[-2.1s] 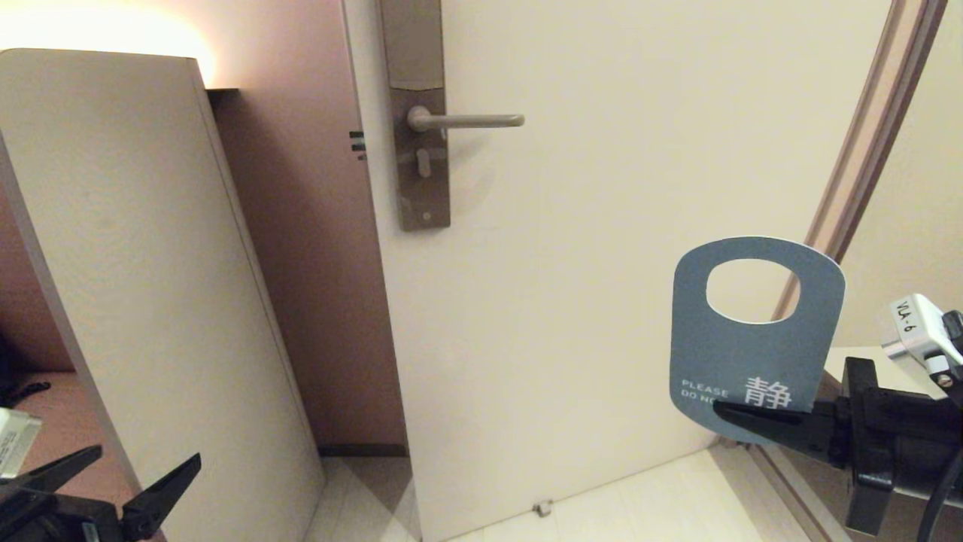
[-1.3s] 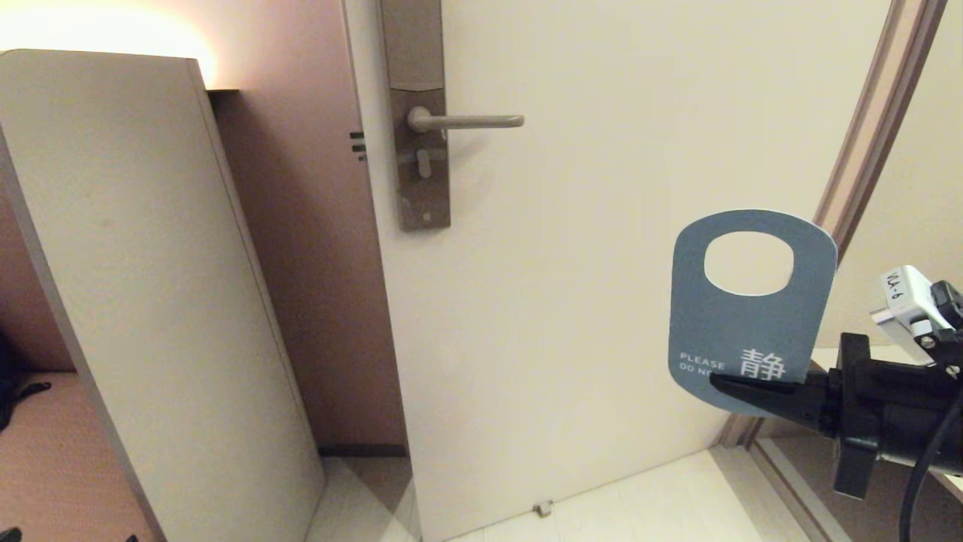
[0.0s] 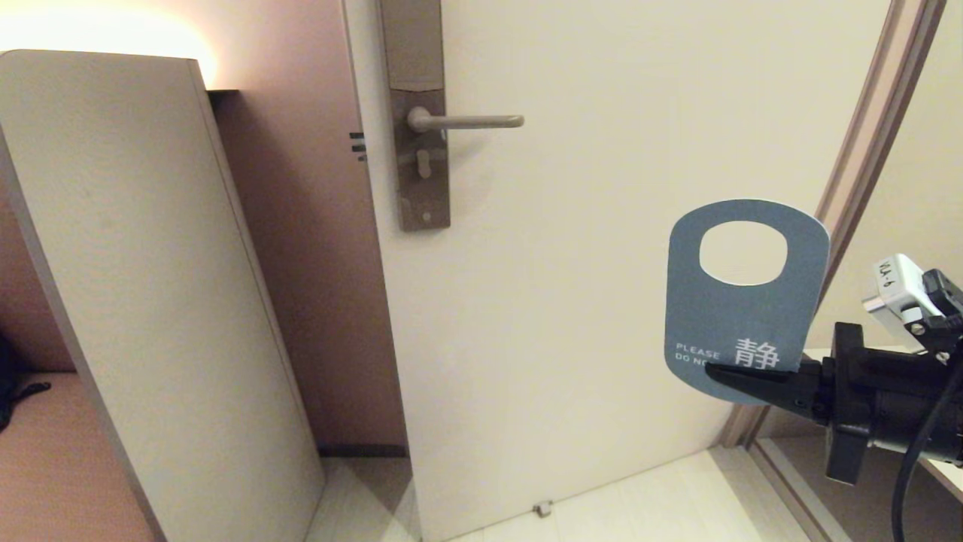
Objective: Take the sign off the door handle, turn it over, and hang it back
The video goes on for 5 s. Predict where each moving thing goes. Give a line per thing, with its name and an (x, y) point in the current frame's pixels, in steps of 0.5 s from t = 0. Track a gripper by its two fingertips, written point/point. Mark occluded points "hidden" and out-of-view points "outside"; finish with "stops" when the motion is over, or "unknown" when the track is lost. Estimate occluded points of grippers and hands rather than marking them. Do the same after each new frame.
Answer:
door hanger sign: (745, 301) (743, 300) (740, 299) (735, 282) (722, 270) (724, 261) (716, 226) (693, 206) (668, 188) (653, 155) (634, 143)
robot's right gripper: (708, 363)/(709, 361) (708, 361)/(708, 359) (706, 362)/(707, 360) (697, 344)/(698, 342) (685, 329)/(685, 327) (684, 322)/(685, 321) (672, 286)/(673, 284) (655, 261)/(656, 260) (636, 246)/(637, 244) (624, 209)/(624, 208) (607, 190)/(608, 188)

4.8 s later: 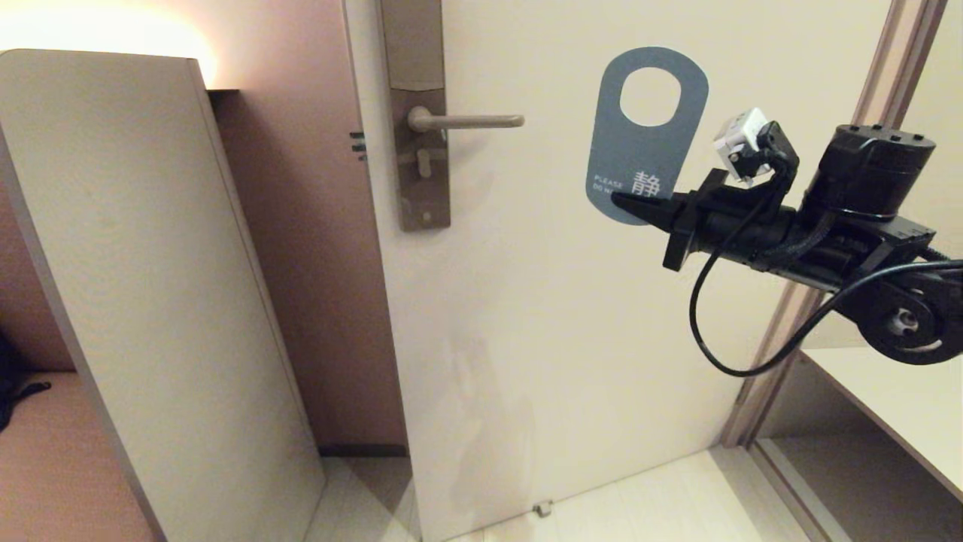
door hanger sign: (645, 135) (616, 155) (608, 172) (589, 170) (563, 155) (553, 155) (536, 155) (515, 155) (500, 148) (490, 157) (480, 169)
robot's right gripper: (615, 193)/(616, 192) (597, 203)/(598, 202) (603, 224)/(604, 223) (595, 215)/(596, 214) (566, 197)/(567, 196) (558, 196)/(559, 195) (542, 197)/(543, 196) (525, 197)/(526, 196) (510, 192)/(511, 191) (489, 195)/(491, 194) (465, 219)/(493, 196)

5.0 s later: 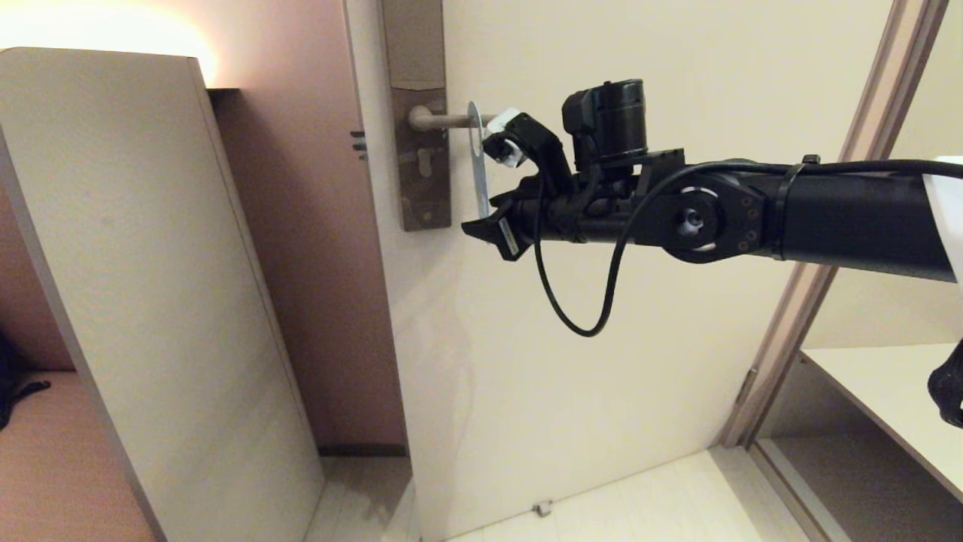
door hanger sign: (480, 169) (480, 172) (479, 172) (483, 172) (481, 172) (476, 172) (478, 172) (460, 172) (430, 168) stops
robot's right gripper: (465, 219)/(493, 196) (462, 224)/(506, 189) (483, 207)/(534, 170) (492, 205)/(545, 168) (508, 200)/(533, 182) (519, 195)/(520, 194) (514, 184)/(515, 183) (474, 170)/(475, 170) (431, 168)/(432, 167) stops

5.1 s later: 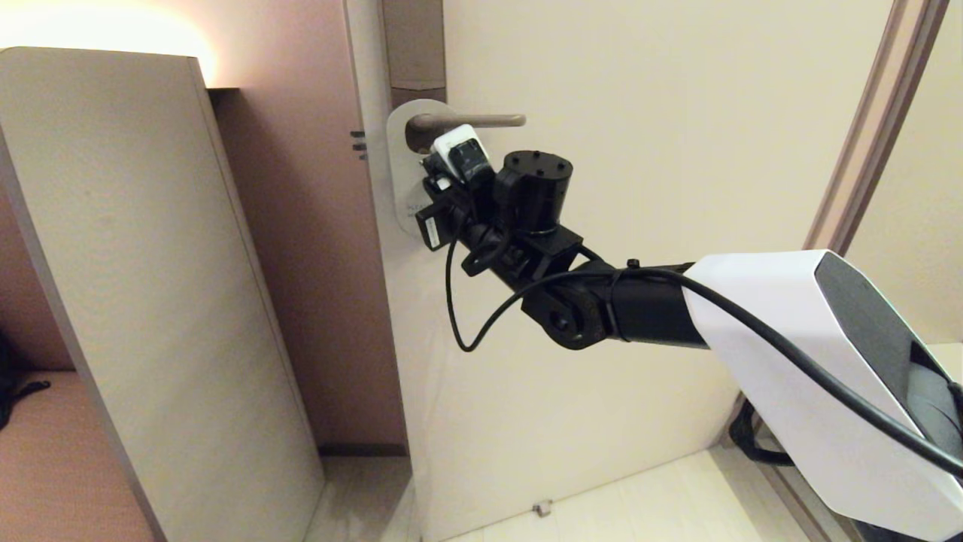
robot's right gripper: (428, 176)/(429, 175) (468, 183)/(469, 183) (679, 165)/(680, 164) (894, 197)/(896, 196) outside outside outside outside stops

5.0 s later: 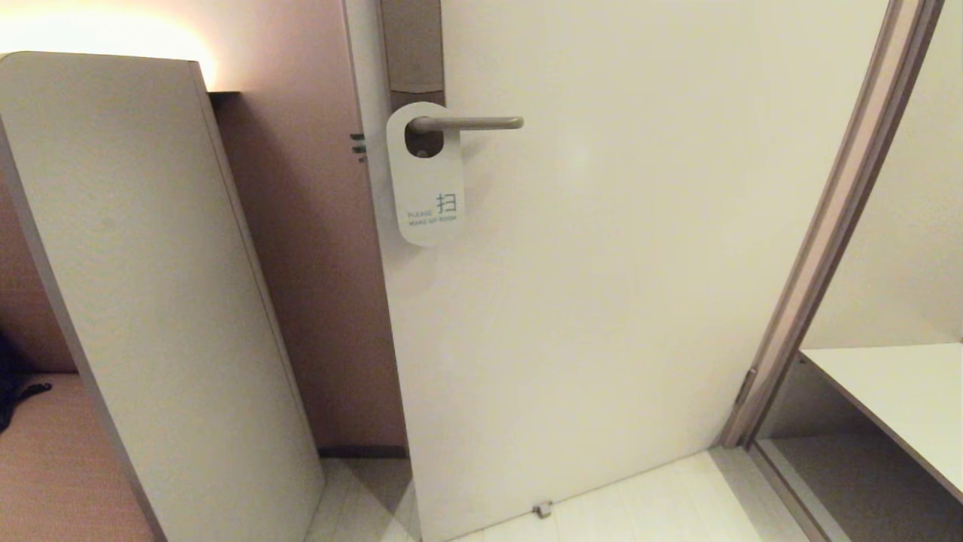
robot's left gripper: outside outside outside outside (37, 283)/(40, 283) (186, 231)/(187, 231) (262, 209)/(263, 209) (288, 223)/(301, 224) (295, 212)/(333, 213) (325, 208)/(361, 210) (353, 199)/(381, 202)

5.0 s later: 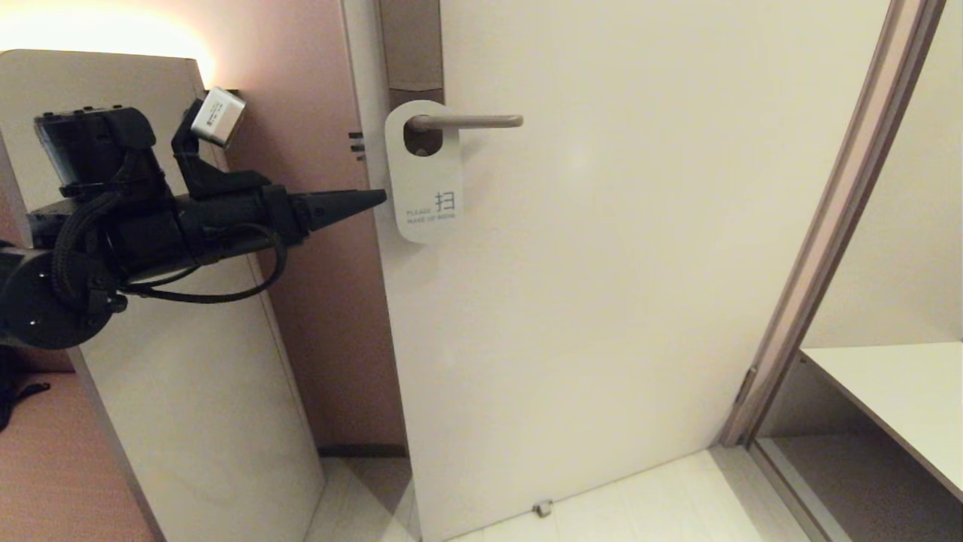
door hanger sign: (424, 172) (424, 172) (424, 172) (424, 173) (425, 173) (426, 172) (421, 169) (421, 169) (421, 170) (432, 170) (447, 170)
robot's left gripper: (353, 199)/(381, 202) (373, 202)/(401, 205) (380, 199)/(408, 202) (391, 192)/(419, 196) (416, 192)/(445, 198) (424, 182)/(454, 188) (430, 186)/(458, 192) (432, 188)/(460, 195) (433, 175)/(462, 183) (432, 167)/(461, 175) (440, 166)/(456, 171)

